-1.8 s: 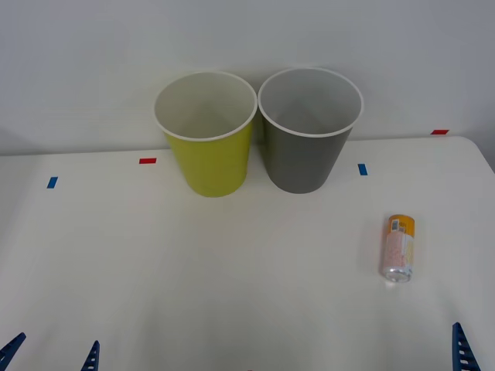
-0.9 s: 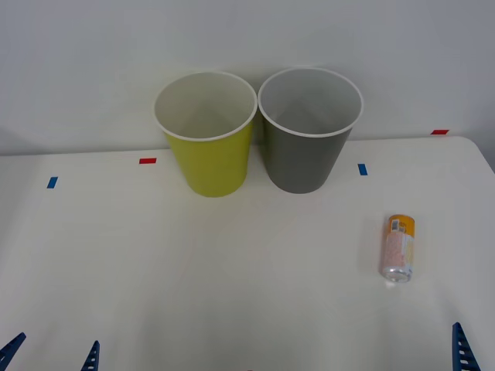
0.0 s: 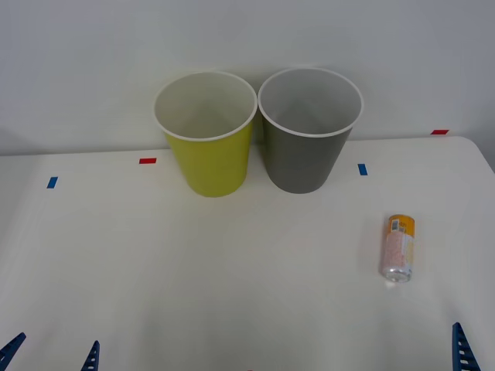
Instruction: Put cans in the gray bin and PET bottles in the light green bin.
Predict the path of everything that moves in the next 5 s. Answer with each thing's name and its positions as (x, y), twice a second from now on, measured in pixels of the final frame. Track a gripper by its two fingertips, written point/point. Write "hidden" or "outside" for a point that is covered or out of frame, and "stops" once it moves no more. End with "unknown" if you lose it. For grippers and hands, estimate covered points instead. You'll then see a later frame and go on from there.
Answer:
robot's right gripper: (461, 330)/outside (459, 330)/outside (456, 319)/outside (447, 302)/outside (425, 288)/(487, 299) (411, 273)/(468, 287) (396, 253)/(449, 275) (390, 246)/(446, 264) (393, 239)/(449, 242) (384, 247)/(436, 248) (384, 241)/(433, 247)

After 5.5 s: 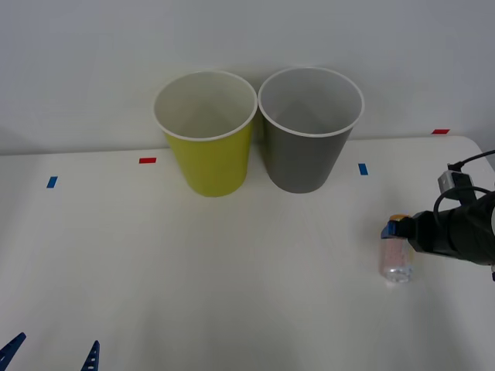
orange and pink can: (399, 248) (399, 248) (399, 248) (399, 248) (399, 248) (399, 248) (399, 248) (399, 248) (401, 248) (406, 244) (417, 232)
robot's right gripper: (384, 235)/(434, 244) (392, 234)/(442, 245) (387, 229)/(434, 243) (385, 227)/(431, 242) (381, 227)/(425, 244) (375, 229)/(419, 245) (374, 229)/(417, 246) (375, 233)/(411, 247) (394, 240)/(398, 242) (395, 237)/(398, 238) (405, 227)/(408, 227)

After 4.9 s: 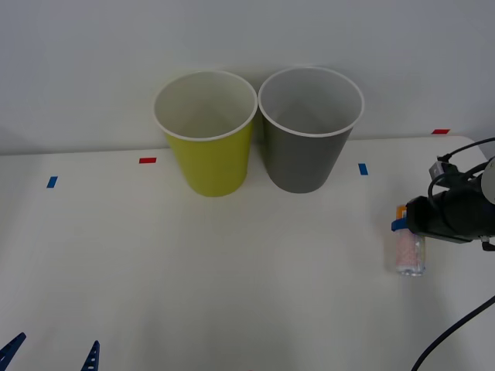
orange and pink can: (411, 240) (435, 211) (476, 181) (491, 141) (479, 83) (437, 39) (396, 29) (356, 20) (343, 23) (331, 27) hidden
robot's right gripper: (400, 230)/(403, 230) (423, 198)/(426, 199) (468, 163)/(470, 164) (491, 123)/(493, 123) (486, 64)/(488, 64) (434, 11)/(437, 11) outside outside (326, 8)/(328, 8) (321, 5)/(328, 4) (296, 12)/outside

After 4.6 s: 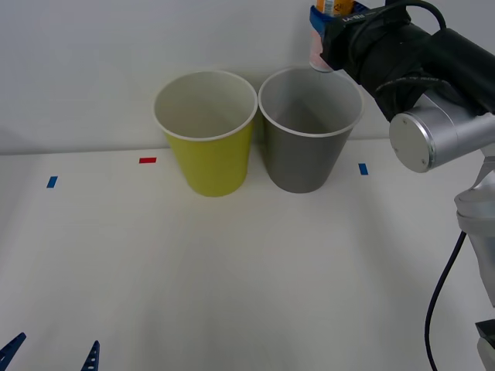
robot's right gripper: (317, 6)/(333, 2) (292, 14)/outside (309, 20)/(369, 10) (347, 61)/(408, 55) (365, 101)/(422, 100) (376, 134)/(434, 132) (396, 187)/(456, 184) (404, 236)/(465, 233) (399, 275)/(460, 270) (397, 283)/(458, 278) (397, 284)/(458, 278)

